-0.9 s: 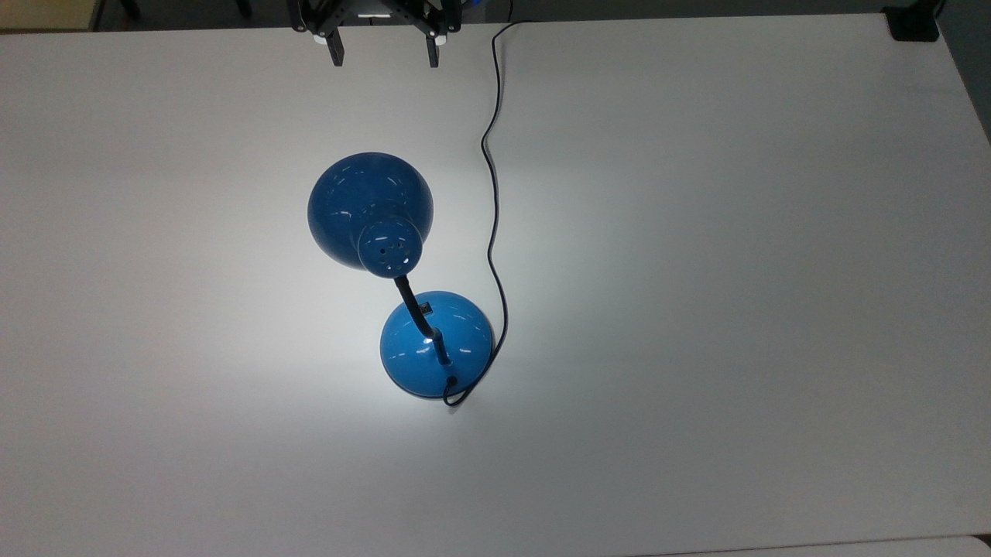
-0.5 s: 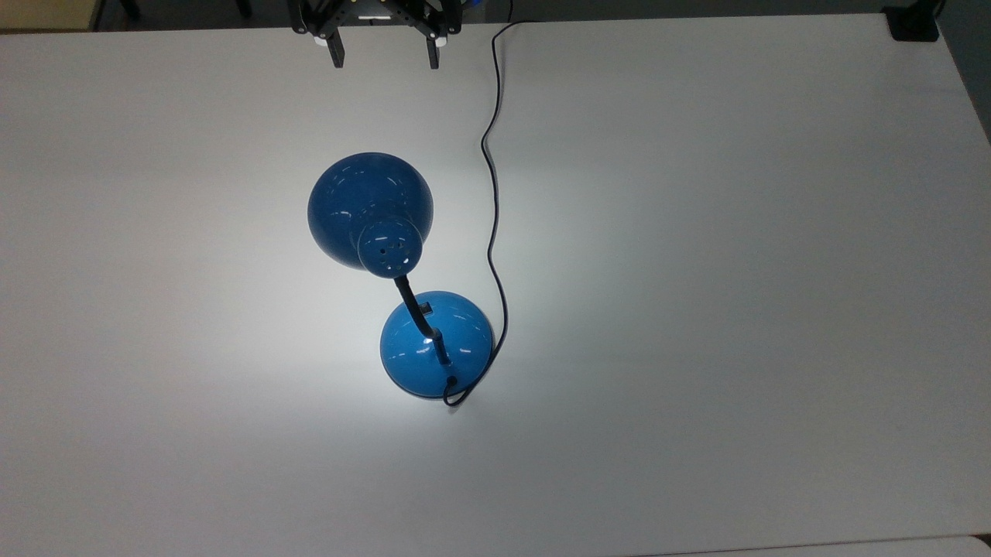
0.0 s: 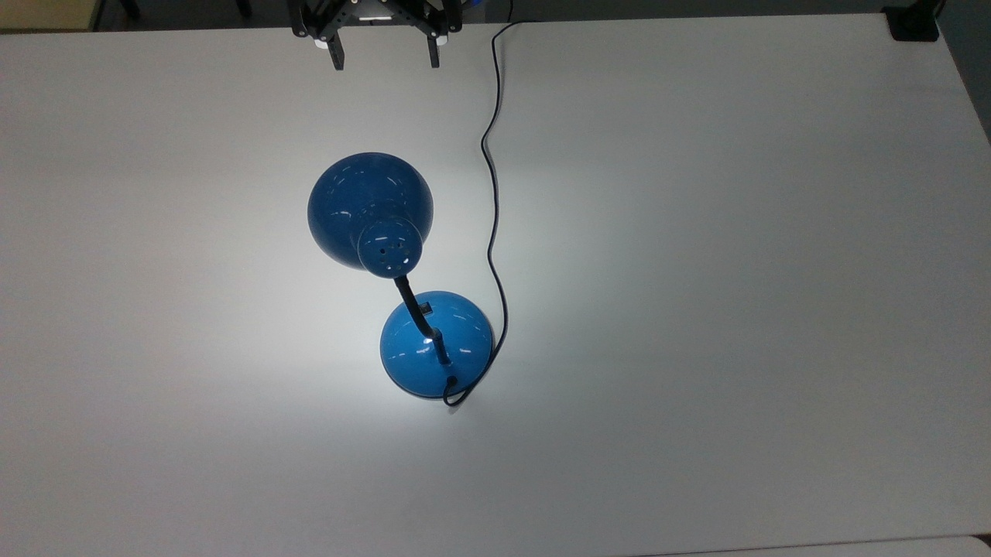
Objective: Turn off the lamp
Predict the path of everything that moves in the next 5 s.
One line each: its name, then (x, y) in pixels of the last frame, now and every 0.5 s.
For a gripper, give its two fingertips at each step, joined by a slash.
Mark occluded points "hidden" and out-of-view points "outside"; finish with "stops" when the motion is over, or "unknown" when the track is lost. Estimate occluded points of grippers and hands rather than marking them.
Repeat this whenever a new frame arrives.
black two-finger gripper: (339, 68)/(435, 67) (367, 130)/(406, 124) (386, 189)/(397, 185) (400, 243)/(407, 241) (410, 280)/(416, 278) (413, 300)/(419, 299) (418, 309)/(424, 308) (421, 312)/(427, 311) (419, 305)/(425, 303) (402, 242)/(409, 240) (357, 126)/(416, 121)

